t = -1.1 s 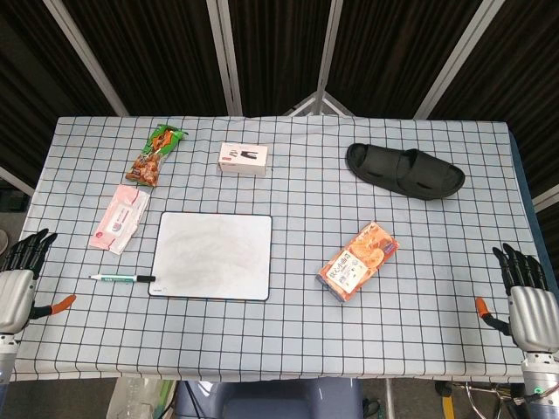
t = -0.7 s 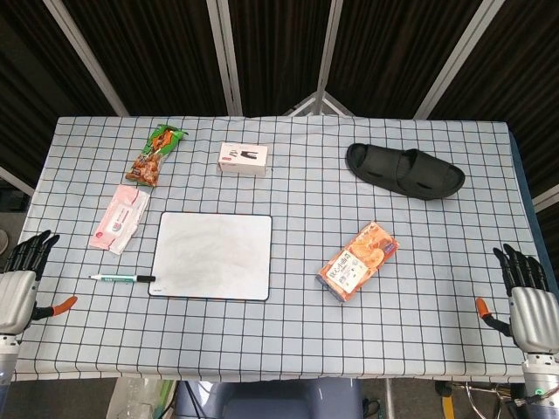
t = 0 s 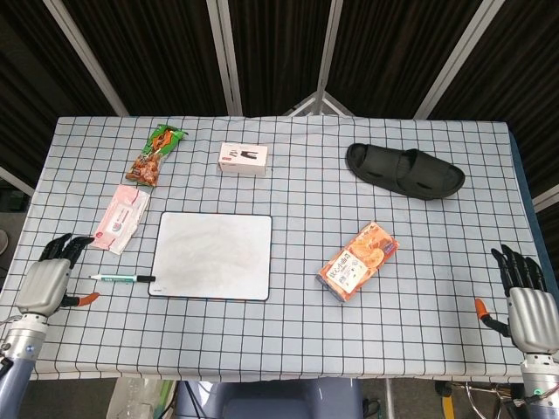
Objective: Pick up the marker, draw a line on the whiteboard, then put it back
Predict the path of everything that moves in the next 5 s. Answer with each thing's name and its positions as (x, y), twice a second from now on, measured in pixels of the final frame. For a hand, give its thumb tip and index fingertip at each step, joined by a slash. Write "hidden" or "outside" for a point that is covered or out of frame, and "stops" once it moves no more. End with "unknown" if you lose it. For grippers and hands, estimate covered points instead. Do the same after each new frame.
green and white marker with black cap: (122, 278) (122, 278) (123, 278) (123, 277) (123, 277) (124, 276) (134, 267) (171, 238) (206, 229) (222, 238) (232, 244)
left robot hand: (99, 294)/(93, 239) (117, 286)/(115, 267) (133, 281)/(133, 269) (138, 280)/(141, 266) (135, 279)/(137, 270) (138, 279)/(140, 271) (150, 270)/(151, 262) (181, 238)/(179, 230) (211, 229)/(208, 220) (227, 238)/(224, 229) (237, 244)/(235, 236)

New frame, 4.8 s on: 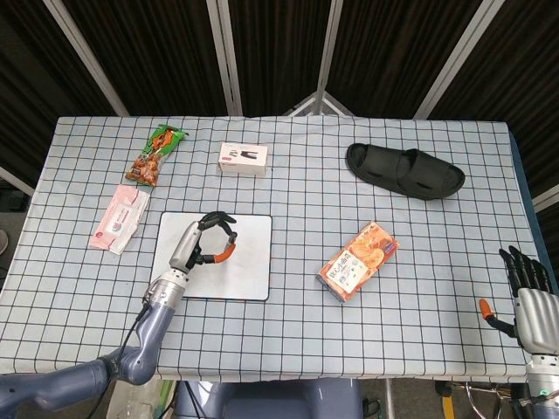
green and white marker with black cap: (229, 244) (238, 244) (233, 245) (217, 235) (211, 234) (221, 242) (223, 243) (219, 249) (208, 258) (186, 256) (164, 267)
left robot hand: (234, 244)/(232, 236) (243, 244)/(240, 236) (240, 245)/(238, 237) (223, 235)/(220, 227) (216, 234)/(213, 226) (226, 243)/(223, 234) (229, 244)/(225, 235) (226, 249)/(223, 241) (214, 258)/(210, 249) (195, 257)/(192, 248) (178, 272)/(180, 260)

